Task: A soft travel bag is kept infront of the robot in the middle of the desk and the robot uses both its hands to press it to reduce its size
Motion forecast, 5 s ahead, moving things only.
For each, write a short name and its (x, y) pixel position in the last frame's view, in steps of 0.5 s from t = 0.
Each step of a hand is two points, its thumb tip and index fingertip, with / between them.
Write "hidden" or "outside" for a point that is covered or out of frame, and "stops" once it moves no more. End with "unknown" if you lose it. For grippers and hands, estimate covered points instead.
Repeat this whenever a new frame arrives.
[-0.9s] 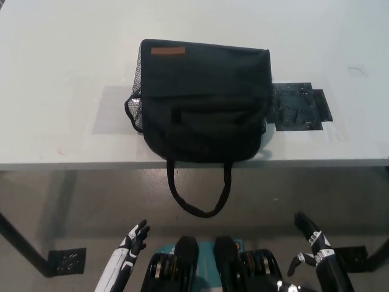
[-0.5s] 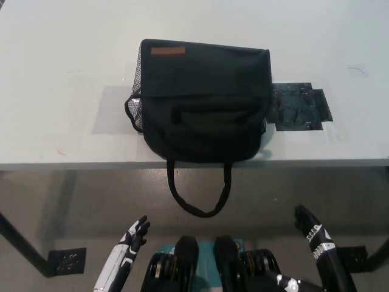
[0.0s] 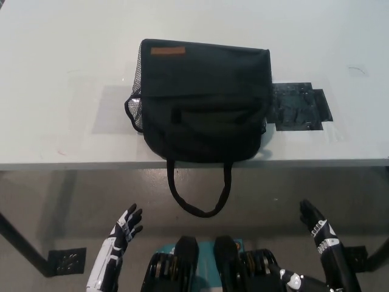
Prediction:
black soft travel bag: (203, 103) (203, 103) (203, 103) (203, 103) (203, 103) (203, 103) (203, 103) (203, 103) (203, 108) (208, 118) (216, 123)
left robot hand: (121, 229)/(134, 205) (128, 223)/(139, 177) (114, 146)/(112, 49) (141, 26)/(128, 5) (186, 0)/(163, 0) (209, 7)/(176, 0) (203, 24)/(171, 3) (194, 49)/(163, 19) (192, 70)/(162, 39) (190, 86)/(160, 57) (193, 99)/(162, 71)
right robot hand: (270, 267)/(305, 201) (278, 249)/(317, 181) (284, 155)/(340, 64) (237, 40)/(307, 8) (206, 5)/(259, 0) (226, 35)/(250, 0) (219, 50)/(242, 0) (208, 48)/(238, 0) (207, 74)/(230, 28) (215, 109)/(227, 66) (222, 120)/(225, 85)

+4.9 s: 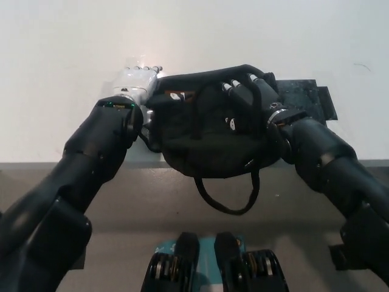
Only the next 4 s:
black soft travel bag: (215, 123) (220, 123) (224, 123) (225, 121) (226, 117) stops
left robot hand: (192, 97)/(161, 68) (198, 108)/(167, 80) (202, 116)/(170, 89) (204, 102)/(173, 73) (208, 78)/(176, 47) (198, 0)/(167, 0) (201, 70)/(174, 39) (185, 200)/(163, 143) (145, 291)/(151, 232)
right robot hand: (221, 120)/(223, 85) (227, 119)/(231, 84) (231, 119)/(237, 86) (233, 109)/(242, 68) (234, 93)/(249, 37) outside (258, 90)/(291, 4) (260, 173)/(313, 113) (267, 291)/(295, 229)

